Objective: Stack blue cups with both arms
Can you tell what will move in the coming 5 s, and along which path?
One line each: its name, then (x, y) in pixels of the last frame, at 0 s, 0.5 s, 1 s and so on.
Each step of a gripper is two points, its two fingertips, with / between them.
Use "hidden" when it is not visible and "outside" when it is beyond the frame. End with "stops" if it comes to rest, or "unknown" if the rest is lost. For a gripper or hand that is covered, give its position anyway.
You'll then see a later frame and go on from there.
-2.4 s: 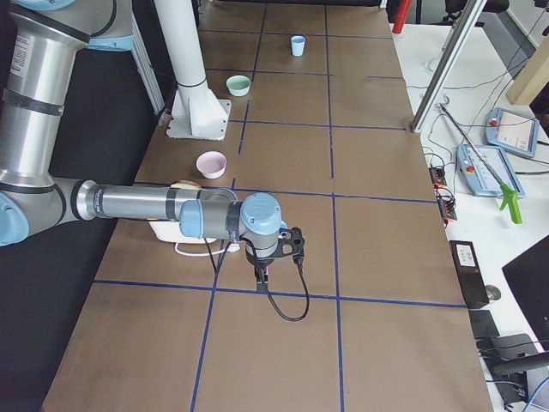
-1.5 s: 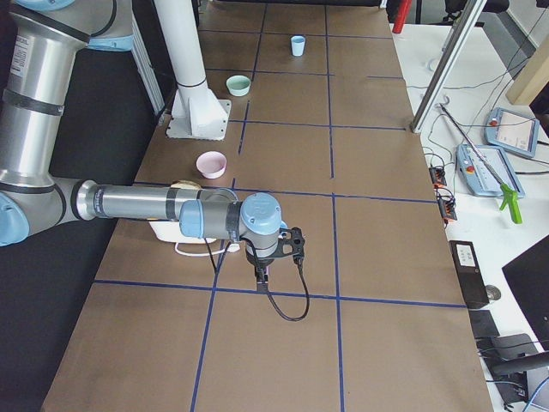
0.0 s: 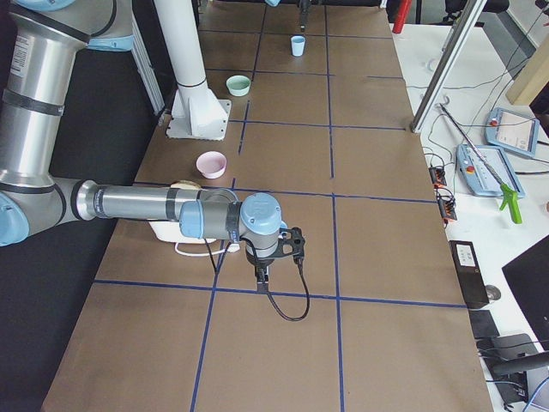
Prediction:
light blue cup: (298, 45) (298, 45) (298, 47) (302, 53) (306, 58) (305, 73) (300, 96) (295, 117) stops
robot's left gripper: (305, 27)/(303, 35) (298, 34)/(296, 43) (297, 39)/(296, 46) (297, 46)/(297, 46) (305, 50)/(305, 50) (304, 77)/(304, 77) (296, 108)/(296, 108) (293, 112)/(293, 114) (298, 84)/(298, 93) (315, 42)/(311, 50) (313, 5)/(308, 13)

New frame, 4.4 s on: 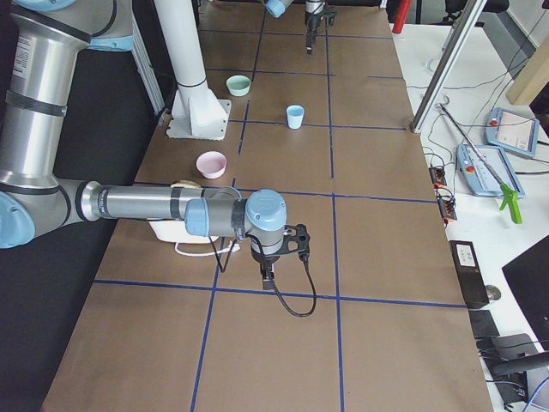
light blue cup: hidden hidden hidden hidden (274, 234) (275, 234) (276, 227) (278, 216) (289, 167) (299, 119) (302, 102)
robot's left gripper: (313, 47)/(309, 56) (316, 8)/(311, 16) outside/(291, 1) stops
robot's right gripper: (265, 254)/(268, 283) (268, 252)/(270, 281) (273, 248)/(274, 277) (287, 228)/(286, 254) (281, 230)/(280, 255) (276, 236)/(275, 259) (275, 240)/(275, 250) (278, 224)/(278, 225) (298, 171)/(298, 171) (300, 114)/(300, 114) (296, 104)/(296, 104)

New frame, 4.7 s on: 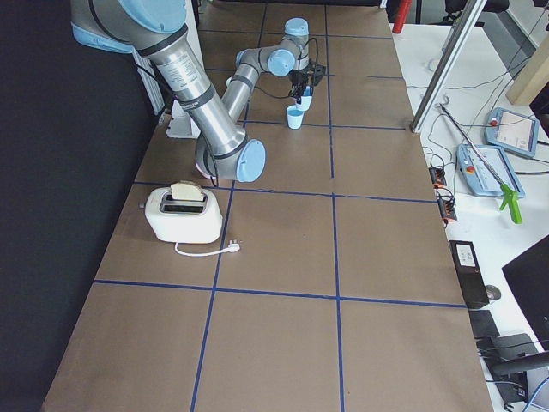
light blue cup: (304, 99) (300, 105) (297, 111) stops
robot's right gripper: (299, 104)/(299, 105) (293, 106)/(293, 106) (292, 105)/(288, 110) (310, 109)/(304, 124) (328, 161)/(330, 181) (303, 226)/(309, 253) (271, 258)/(274, 288) stops

